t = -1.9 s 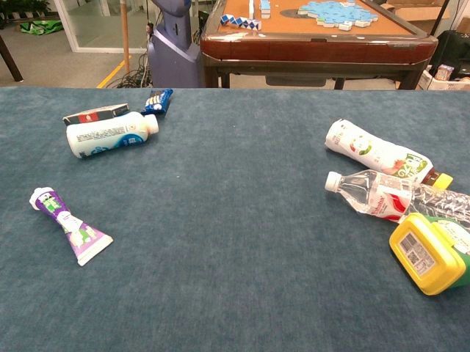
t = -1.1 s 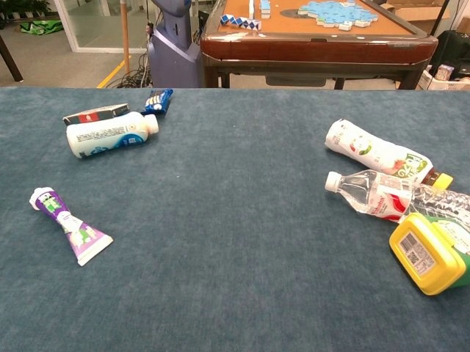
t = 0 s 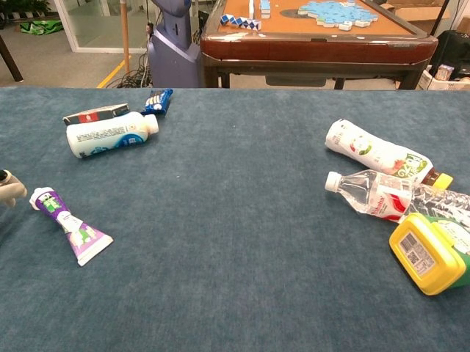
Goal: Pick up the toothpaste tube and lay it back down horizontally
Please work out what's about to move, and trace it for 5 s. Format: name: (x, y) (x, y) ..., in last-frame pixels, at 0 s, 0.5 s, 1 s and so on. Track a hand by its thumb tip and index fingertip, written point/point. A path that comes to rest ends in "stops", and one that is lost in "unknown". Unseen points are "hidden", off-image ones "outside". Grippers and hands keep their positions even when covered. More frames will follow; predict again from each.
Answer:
purple toothpaste tube: (72, 226) (93, 233) (104, 235) (104, 235) (104, 235) (90, 228) (69, 213) (65, 210) (65, 210) (79, 211) (88, 213)
left robot hand: (23, 188)/(26, 194) (78, 180)/(76, 184) (123, 172)/(128, 150) (130, 214)/(156, 145) (126, 242)/(165, 156) (94, 245)/(136, 162) (49, 229)/(87, 152) (74, 197)/(81, 155) (85, 197)/(78, 179) (100, 216)/(99, 189) (82, 235)/(105, 188)

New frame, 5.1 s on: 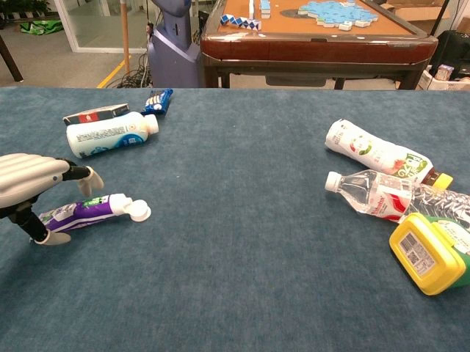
purple toothpaste tube: (88, 213) (88, 213) (88, 213) (87, 211) (95, 195) (131, 161) (173, 132) (198, 114) (207, 122) (208, 131) (213, 140)
left robot hand: (70, 238)/(101, 187) (59, 233)/(78, 197) (76, 222)/(77, 199) (72, 224)/(76, 202) (81, 210)/(85, 187) (114, 179)/(122, 150) (154, 152)/(164, 117) (179, 137)/(186, 101) (195, 151)/(201, 115) (200, 165)/(204, 128) (203, 172)/(209, 136)
right robot hand: outside outside outside outside outside outside outside (295, 97)/(312, 0) (271, 87)/(289, 0) (253, 74)/(265, 0) (242, 68)/(246, 0)

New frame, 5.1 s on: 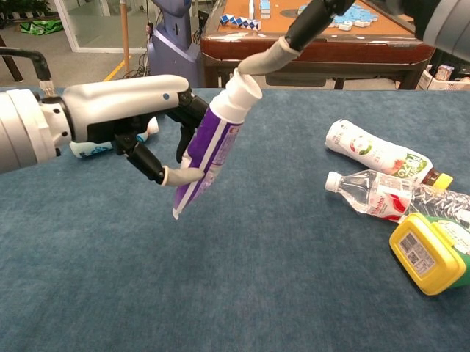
purple toothpaste tube: (214, 142) (190, 131) (185, 130) (183, 127) (187, 123) (187, 119) (186, 114) (186, 112) (180, 119) (156, 143) (121, 170)
left robot hand: (203, 174)/(210, 138) (181, 163)/(185, 128) (175, 161)/(181, 125) (175, 154)/(178, 122) (178, 150)/(182, 119) (176, 146)/(182, 114) (174, 141)/(180, 108) (174, 135)/(180, 102) (170, 138)/(176, 106) (145, 159)/(157, 128) (108, 174)/(132, 146)
right robot hand: (239, 67)/(242, 0) (210, 31)/(213, 0) (156, 0)/(162, 0) (127, 29)/(132, 7) (109, 34)/(120, 10) (101, 60)/(115, 29) (105, 66)/(118, 35) (105, 64)/(119, 31) (120, 40)/(131, 18) (142, 4)/(151, 0) outside

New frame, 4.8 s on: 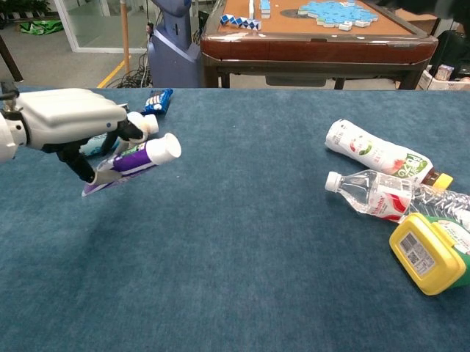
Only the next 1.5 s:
purple toothpaste tube: (132, 163) (104, 180) (104, 192) (104, 192)
left robot hand: (120, 175)/(140, 145) (89, 173)/(122, 147) (42, 147)/(68, 111) outside

